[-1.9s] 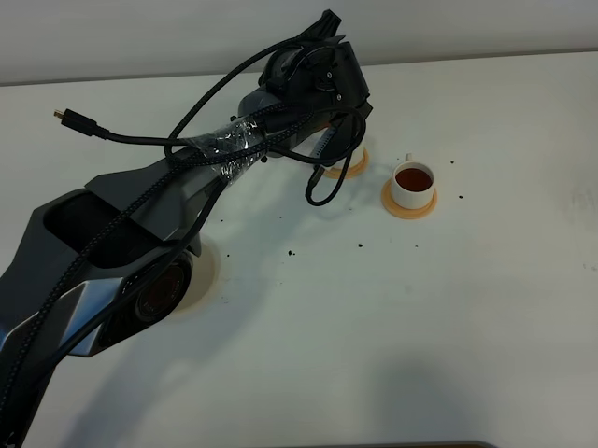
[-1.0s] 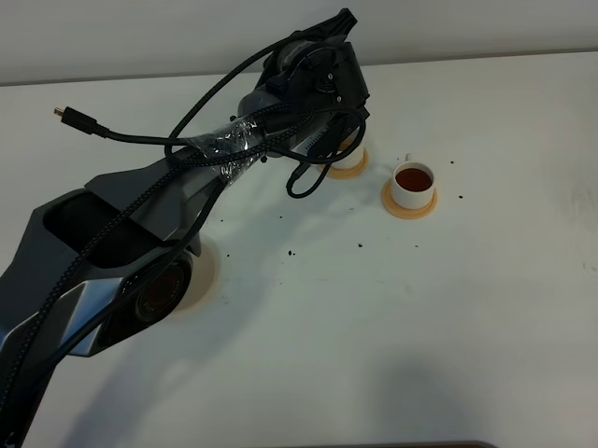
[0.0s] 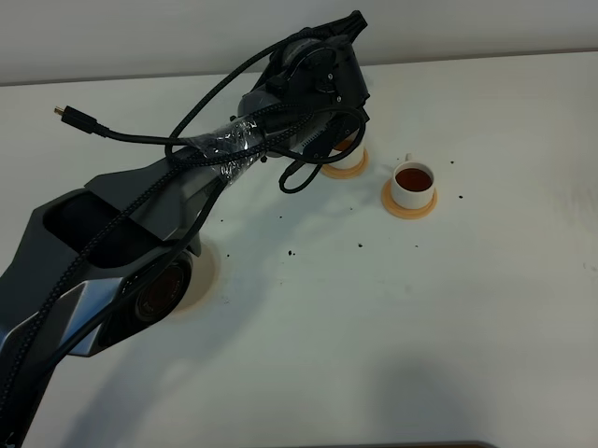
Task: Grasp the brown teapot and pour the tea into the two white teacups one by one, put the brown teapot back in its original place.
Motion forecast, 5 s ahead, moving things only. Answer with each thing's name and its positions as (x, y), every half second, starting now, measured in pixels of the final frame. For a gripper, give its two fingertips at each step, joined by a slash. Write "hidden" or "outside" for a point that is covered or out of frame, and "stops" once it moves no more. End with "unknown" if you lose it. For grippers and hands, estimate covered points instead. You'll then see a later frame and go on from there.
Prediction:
black robot gripper: (295, 88)/(306, 94) (295, 88)/(306, 94) (296, 87)/(307, 93) (297, 86)/(307, 92) (298, 85)/(309, 92) (301, 82)/(310, 90) (303, 80)/(312, 89) (304, 79)/(313, 88) (305, 78)/(314, 87) (307, 76)/(315, 85) (308, 74)/(316, 84)

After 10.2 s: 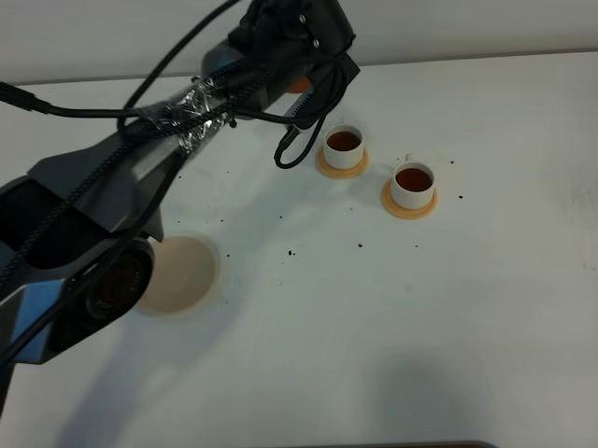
brown teapot: (292, 62) (281, 105) (289, 117) (275, 148) (262, 124) (197, 183) (157, 259) (161, 261) (159, 255) (165, 258) (171, 262)
black robot gripper: (258, 62)/(269, 67) (243, 105)/(255, 112) (243, 127)/(254, 133) (232, 163)/(243, 169) (220, 154)/(232, 159) (157, 220)/(169, 225) (122, 299)/(135, 302) (131, 303)/(145, 306) (131, 297)/(144, 300) (135, 299)/(148, 302) (141, 301)/(154, 303)

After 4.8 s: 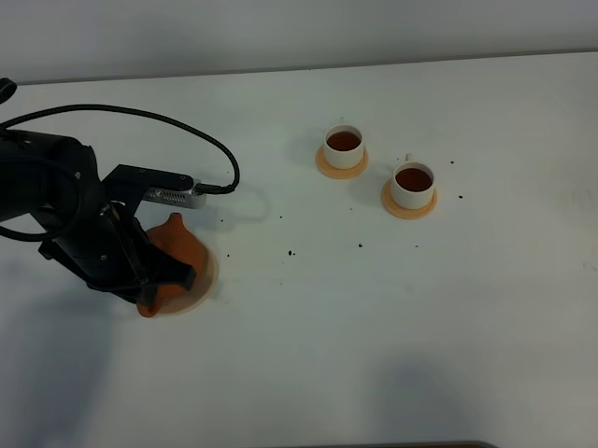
black robot gripper: (140, 301)/(153, 304) (140, 300)/(153, 303) (109, 311)/(125, 316) (79, 322)/(97, 330) outside outside outside outside outside outside outside

